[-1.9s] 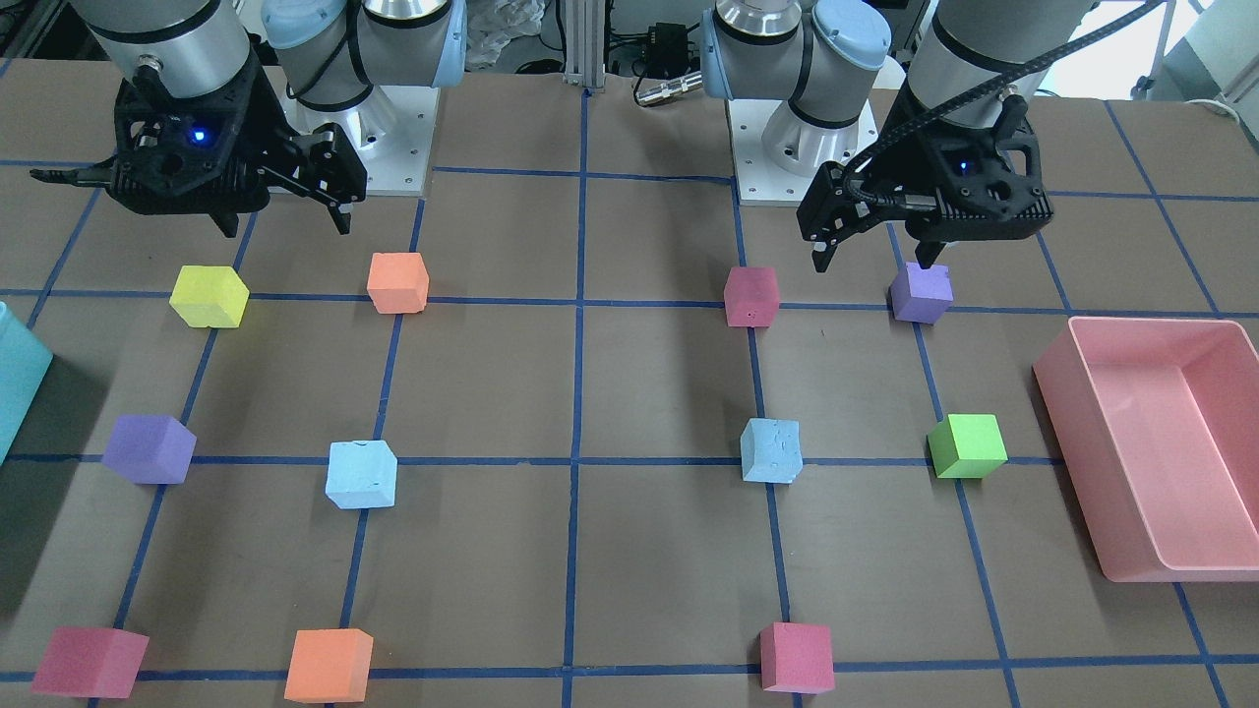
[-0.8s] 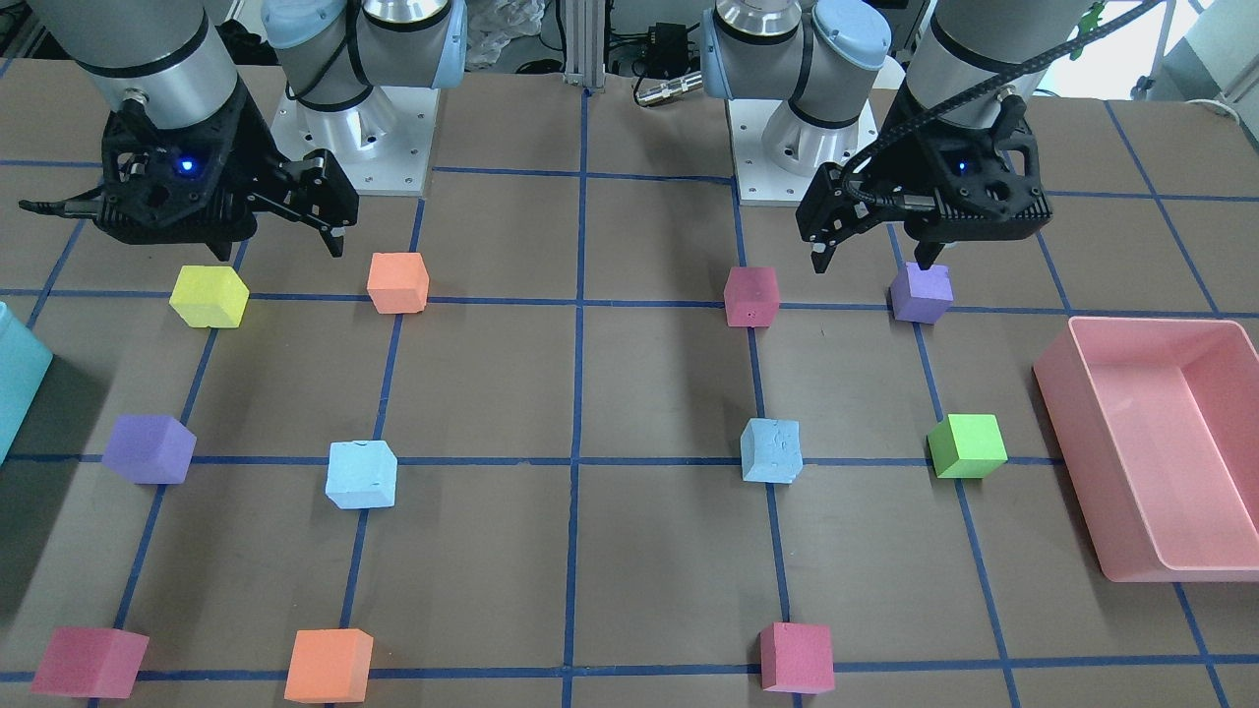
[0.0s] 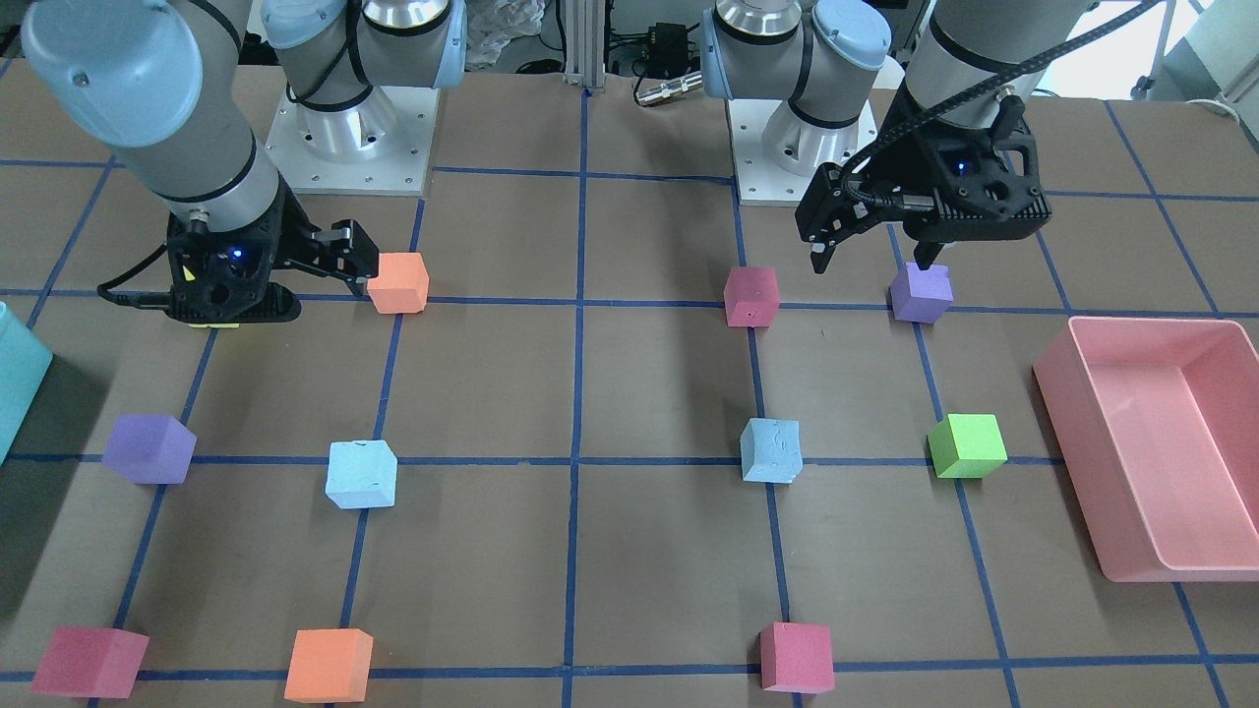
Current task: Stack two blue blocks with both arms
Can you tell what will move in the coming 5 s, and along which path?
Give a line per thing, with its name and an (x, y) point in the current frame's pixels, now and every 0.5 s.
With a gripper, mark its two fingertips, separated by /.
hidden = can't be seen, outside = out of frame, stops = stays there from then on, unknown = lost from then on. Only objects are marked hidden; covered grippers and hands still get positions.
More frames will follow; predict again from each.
light blue block: (362, 474) (362, 474) (362, 474) (366, 470) (383, 454) (399, 438) (473, 408) (564, 374) (580, 368) stops
robot's left gripper: (915, 264)/(820, 267) (915, 264)/(820, 267) (915, 264)/(820, 267) (916, 265)/(821, 268) (916, 266)/(821, 269) (918, 266)/(823, 269) (921, 266)/(825, 269) (903, 325)/(811, 325) (883, 379)/(798, 379) (863, 425)/(783, 426) (833, 455)/(760, 456)
robot's right gripper: (358, 291)/(265, 293) (361, 386)/(271, 389) (382, 450)/(301, 454) (393, 466)/(317, 470) (385, 469)/(331, 472) (405, 446)/(358, 447) (525, 376)/(479, 374) (587, 360)/(544, 357) (592, 356)/(552, 352) (596, 354)/(556, 351) (603, 361)/(558, 359)

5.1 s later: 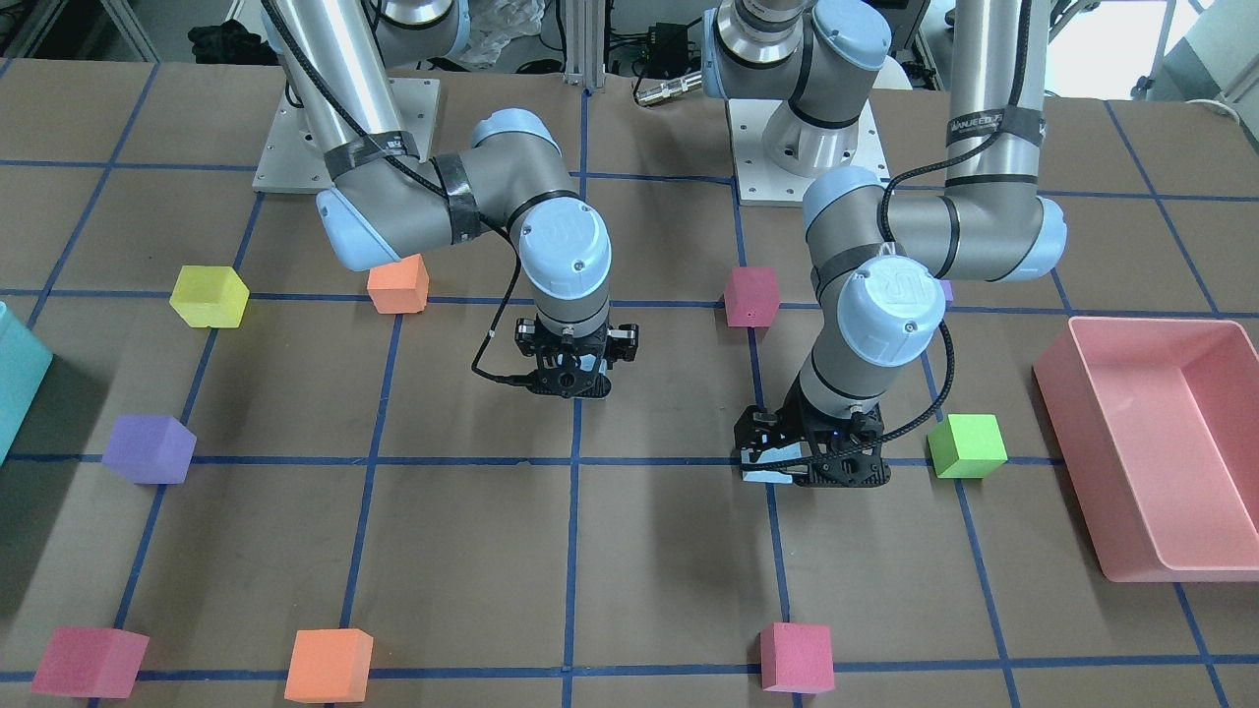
light blue block: (771, 450) (768, 451) (766, 452) (707, 418) (634, 376) (592, 350) (582, 342) stops
robot's left gripper: (827, 455)/(755, 456) (812, 448)/(743, 447) (792, 451)/(750, 450) (740, 428)/(699, 427) (640, 365)/(603, 365) (604, 343)/(568, 343) (600, 338)/(565, 339) (601, 347)/(564, 348) (617, 339)/(544, 341) (735, 321)/(650, 320) (897, 239)/(803, 234)
robot's right gripper: (607, 362)/(555, 359) (616, 363)/(549, 359) (591, 352)/(517, 345) (533, 336)/(453, 328) (453, 308)/(367, 307) (380, 287)/(290, 293) (318, 245)/(219, 247) (296, 195)/(193, 189) (319, 189)/(216, 186) (326, 188)/(223, 186) (340, 191)/(239, 193)

